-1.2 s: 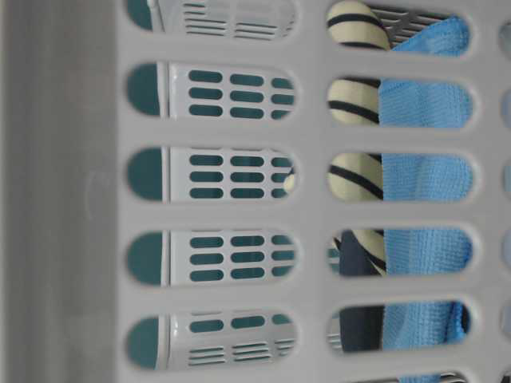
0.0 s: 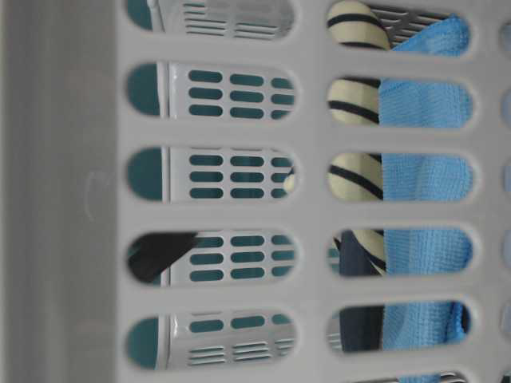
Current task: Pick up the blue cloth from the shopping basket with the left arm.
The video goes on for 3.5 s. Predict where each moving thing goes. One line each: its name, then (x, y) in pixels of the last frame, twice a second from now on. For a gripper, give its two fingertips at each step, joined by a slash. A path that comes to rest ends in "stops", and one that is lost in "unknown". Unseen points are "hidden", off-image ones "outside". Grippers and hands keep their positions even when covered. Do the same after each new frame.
blue cloth: (426, 199) (428, 200) (407, 203) hidden hidden hidden hidden hidden
black robot gripper: (222, 215)/(212, 207) (399, 218)/(372, 197) (424, 219)/(403, 206) outside outside outside outside outside

